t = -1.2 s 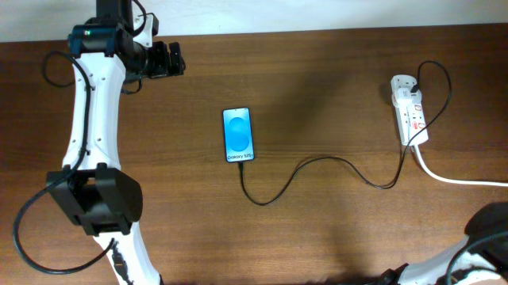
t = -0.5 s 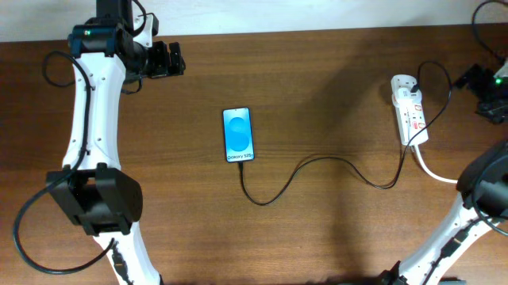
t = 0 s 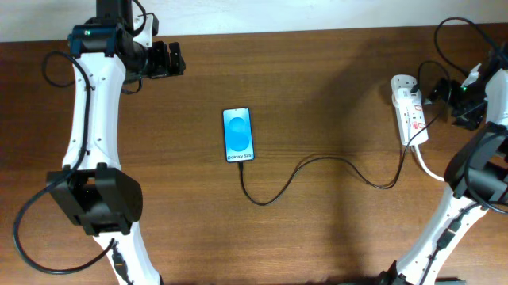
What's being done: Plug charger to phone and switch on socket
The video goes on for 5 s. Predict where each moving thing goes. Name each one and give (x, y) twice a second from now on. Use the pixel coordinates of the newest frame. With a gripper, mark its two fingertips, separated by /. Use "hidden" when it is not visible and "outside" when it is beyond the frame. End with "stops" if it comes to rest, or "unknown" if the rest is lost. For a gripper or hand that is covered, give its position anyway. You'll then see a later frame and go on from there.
robot's right gripper: (428, 99)/(457, 119) (423, 103)/(451, 123) (422, 107)/(450, 129) (423, 103)/(451, 124) (422, 103)/(449, 125) (422, 104)/(448, 126) (420, 107)/(448, 128) (421, 103)/(449, 125) (420, 105)/(448, 126) (425, 112)/(453, 133) (488, 81)/outside

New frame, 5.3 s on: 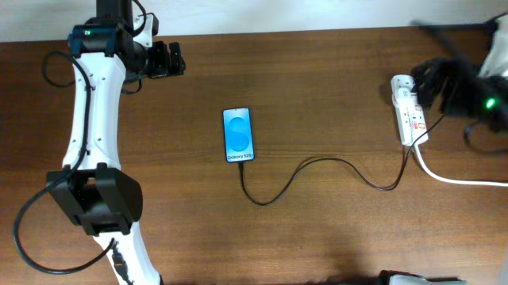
robot's left gripper: (147, 75)/(184, 68) (147, 75)/(184, 68) (147, 75)/(184, 68) (147, 75)/(184, 68) (147, 75)/(183, 68) (147, 75)/(183, 68) (147, 75)/(183, 68) (129, 92)/(169, 87) (147, 153)/(188, 163) (145, 172)/(188, 182) (147, 176)/(189, 186)
robot's right gripper: (410, 75)/(462, 81) (387, 110)/(436, 112) (385, 108)/(434, 111) (396, 87)/(452, 78) (346, 166)/(391, 147) (339, 182)/(379, 165) stops

